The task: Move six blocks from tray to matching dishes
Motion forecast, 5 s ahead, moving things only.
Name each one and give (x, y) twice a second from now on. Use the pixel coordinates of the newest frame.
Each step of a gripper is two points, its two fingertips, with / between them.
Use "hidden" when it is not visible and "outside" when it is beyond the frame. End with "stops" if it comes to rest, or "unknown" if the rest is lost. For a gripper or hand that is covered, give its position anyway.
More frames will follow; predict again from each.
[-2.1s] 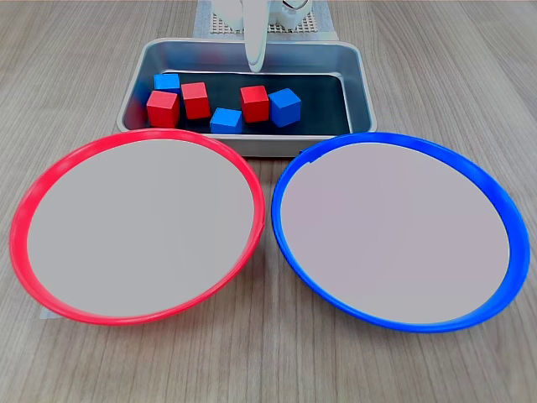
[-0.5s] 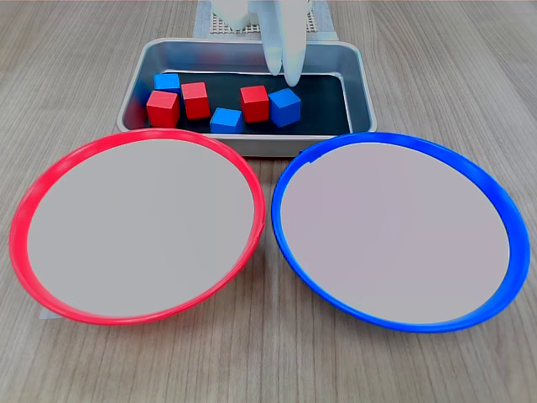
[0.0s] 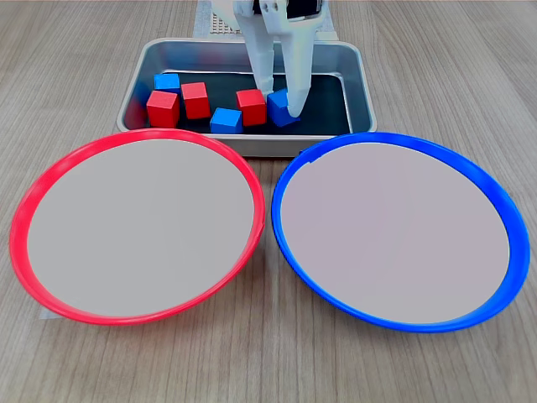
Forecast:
blue block: (284, 107) (282, 97) (382, 167) (388, 244) (384, 260) stops
red block: (251, 107) (250, 107) (250, 107) (250, 107) (238, 104) (222, 99) (207, 94) (191, 138) (175, 193) (159, 249) (159, 249)
white robot gripper: (268, 96)/(294, 116) (270, 98)/(293, 116) (365, 158)/(400, 189) (298, 98)/(315, 109) (256, 83)/(264, 91) (232, 86)/(234, 97) (207, 90)/(203, 104) (207, 92)/(202, 109) (212, 94)/(208, 113) (217, 97)/(214, 118) (227, 110)/(225, 130)

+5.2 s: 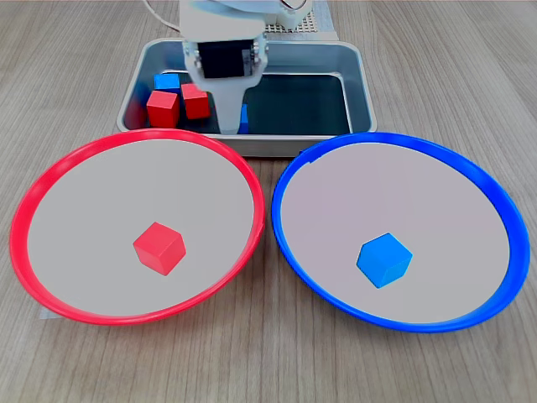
red block: (159, 249) (159, 249) (159, 249) (159, 249) (159, 249) (157, 250) (145, 259) (135, 266) stops
blue block: (233, 121) (334, 190) (415, 246) stops
red block: (196, 101) (196, 101) (196, 101) (196, 100) (196, 99) (193, 112) (174, 180) (159, 234) stops
red block: (163, 110) (163, 110) (163, 110) (163, 110) (163, 110) (163, 110) (163, 110) (163, 110) (163, 110) (163, 110) (162, 130)
white robot gripper: (231, 116)/(229, 135) (289, 120)/(309, 140) (327, 120)/(361, 142) (279, 110)/(305, 131) (232, 99)/(248, 120) (188, 93)/(196, 114) (158, 103)/(158, 124) (136, 98)/(132, 114) (149, 84)/(163, 95) (147, 96)/(178, 111) (141, 103)/(174, 119)

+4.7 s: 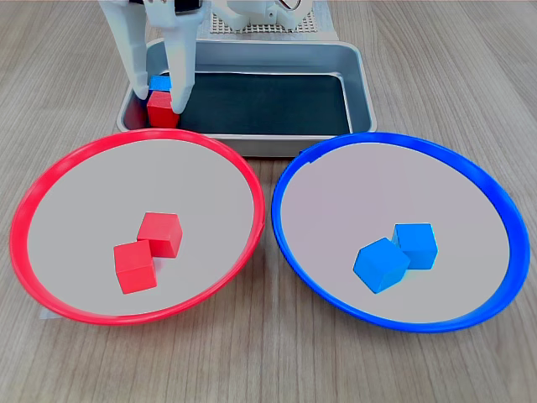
blue block: (382, 265) (382, 265) (382, 265) (382, 265) (382, 265) (382, 265) (382, 265) (387, 268) (392, 270) stops
red block: (163, 110) (161, 143) (160, 176) (159, 209) stops
blue block: (163, 91) (166, 90) (169, 90) (172, 90) (172, 90) (172, 90) (212, 90) (300, 179) (362, 236) (376, 235) (376, 235)
white robot gripper: (143, 99)/(178, 113) (140, 106)/(171, 122) (138, 114)/(164, 131) (136, 121)/(157, 139) (151, 105)/(161, 123) (165, 89)/(166, 106) (201, 82)/(204, 98) (290, 130)/(335, 137) (297, 86)/(326, 85) (268, 44)/(268, 41) (263, 59)/(261, 54)

